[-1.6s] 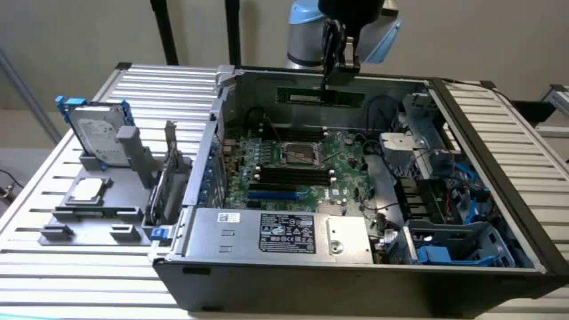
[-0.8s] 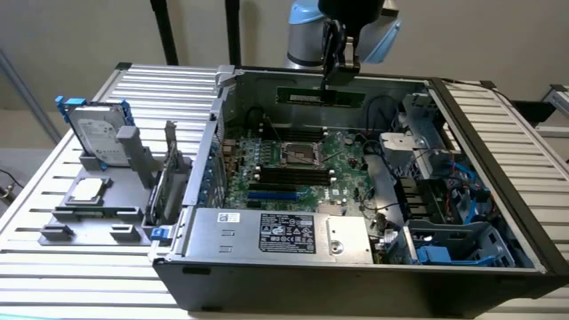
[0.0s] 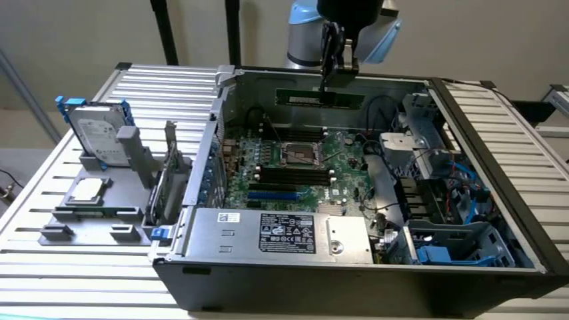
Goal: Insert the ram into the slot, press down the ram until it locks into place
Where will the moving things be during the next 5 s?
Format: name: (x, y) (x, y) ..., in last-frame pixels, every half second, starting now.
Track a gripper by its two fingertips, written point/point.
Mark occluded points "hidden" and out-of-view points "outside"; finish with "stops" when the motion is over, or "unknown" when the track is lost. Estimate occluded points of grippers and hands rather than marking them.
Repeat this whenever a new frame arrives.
green RAM stick: (319, 99) (315, 104) (311, 109) (310, 114) (309, 119) (309, 124) (308, 130) (307, 135) (307, 140) (305, 144) (303, 149)
black robot gripper: (321, 94)/(322, 91) (317, 99)/(318, 96) (313, 104)/(314, 100) (312, 109)/(313, 105) (311, 114)/(312, 110) (310, 119)/(311, 116) (310, 125)/(311, 121) (309, 130)/(310, 127) (309, 135)/(310, 132) (308, 140)/(309, 136) (307, 145)/(308, 141)

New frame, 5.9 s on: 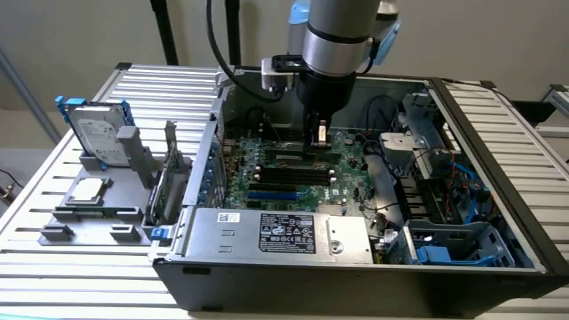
green RAM stick: (300, 158) (299, 161) (298, 163) (297, 166) (296, 169) stops
black robot gripper: (305, 154)/(306, 150) (304, 157)/(305, 153) (303, 159)/(304, 156) (302, 162)/(303, 159) (301, 165)/(302, 162) stops

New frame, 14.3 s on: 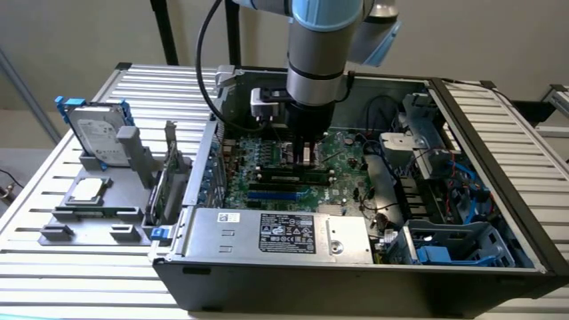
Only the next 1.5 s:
black robot gripper: (296, 173)/(297, 164) (297, 166)/(298, 157) stops

